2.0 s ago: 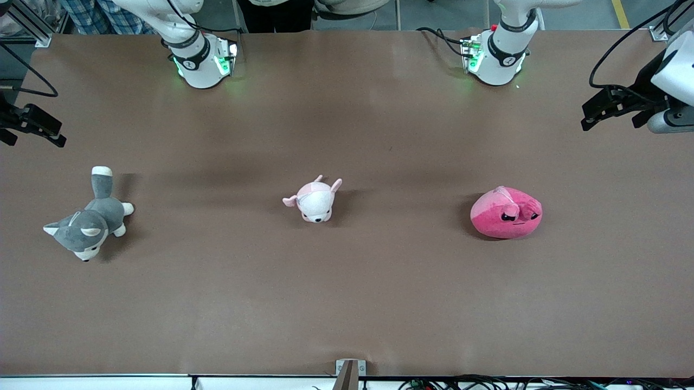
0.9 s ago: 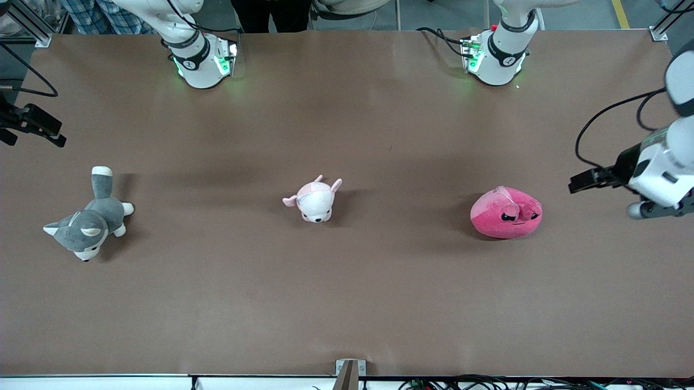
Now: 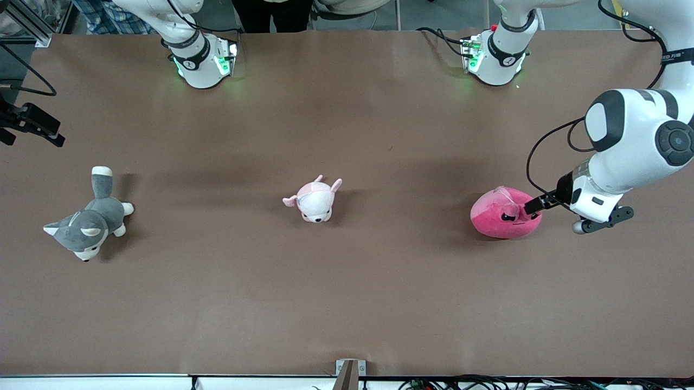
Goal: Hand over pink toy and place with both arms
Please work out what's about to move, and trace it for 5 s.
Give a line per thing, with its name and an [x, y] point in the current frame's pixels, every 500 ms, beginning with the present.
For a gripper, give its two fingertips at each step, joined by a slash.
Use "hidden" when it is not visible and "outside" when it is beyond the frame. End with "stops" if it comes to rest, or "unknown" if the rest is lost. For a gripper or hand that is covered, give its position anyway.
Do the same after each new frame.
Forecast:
bright pink round plush toy: [506, 212] [506, 212] [506, 214] [505, 218] [482, 201] [435, 180] [388, 163] [359, 150] [330, 138] [311, 137] [299, 142]
robot's left gripper: [528, 210]/[555, 201] [527, 208]/[544, 202] [528, 211]/[536, 208] [525, 209]/[527, 208] [503, 189]/[505, 188] [460, 169]/[463, 168] [390, 138]/[393, 137] [352, 122]/[355, 121] [330, 116]/[333, 116] [302, 111]/[304, 110] [292, 122]/[295, 120]
robot's right gripper: [14, 141]/[60, 143] [8, 139]/[55, 141] [14, 136]/[60, 137] [13, 136]/[59, 137] [11, 137]/[58, 138] [34, 138]/[76, 137] [97, 146]/[123, 139] [153, 158]/[176, 147] [203, 162]/[224, 152] [239, 152]/[261, 145] [246, 144]/[268, 137]

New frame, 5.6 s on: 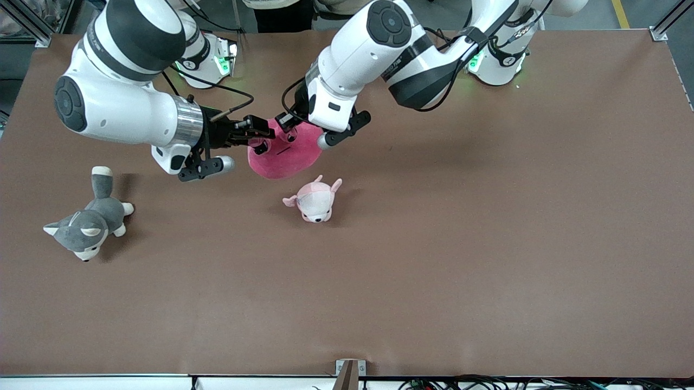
bright pink round plush toy: [285, 149] [276, 157] [268, 164] [232, 179] [201, 194] [196, 206] [194, 212] [200, 212] [204, 210] [201, 212] [194, 215]
robot's left gripper: [284, 129]/[286, 127] [283, 129]/[285, 128] [279, 131]/[289, 125] [294, 137]/[325, 121] [347, 141]/[379, 121] [368, 152]/[401, 132] [392, 167]/[425, 147] [417, 181]/[451, 162] [450, 193]/[487, 174] [465, 191]/[504, 174] [510, 183]/[552, 172]
robot's right gripper: [254, 141]/[275, 134] [263, 141]/[266, 140] [263, 141]/[266, 140] [240, 151]/[243, 150] [177, 176]/[180, 176] [167, 198]/[169, 199] [173, 207]/[174, 207] [177, 207]/[178, 207] [186, 206]/[187, 207] [174, 208]/[180, 211] [111, 206]/[134, 206]

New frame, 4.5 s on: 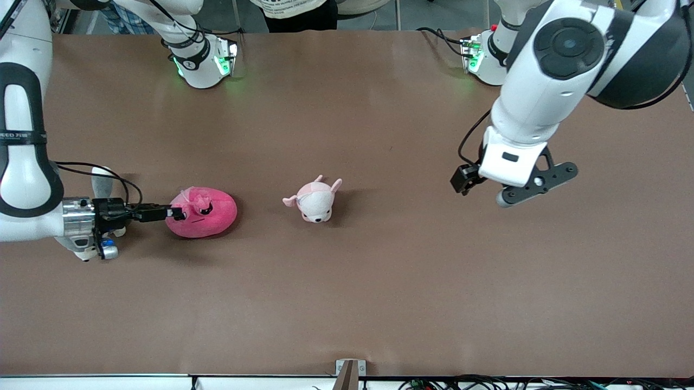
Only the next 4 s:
robot's left gripper: [464, 191]/[503, 174] [509, 183]/[552, 172] [542, 170]/[587, 166] [587, 147]/[633, 145] [587, 139]/[633, 138] [593, 134]/[640, 134] [589, 133]/[636, 133] [565, 124]/[612, 125] [565, 110]/[611, 110]
robot's right gripper: [175, 208]/[181, 211] [113, 206]/[136, 207] [50, 198]/[90, 197] outside/[44, 172] [12, 152]/[58, 153] stops

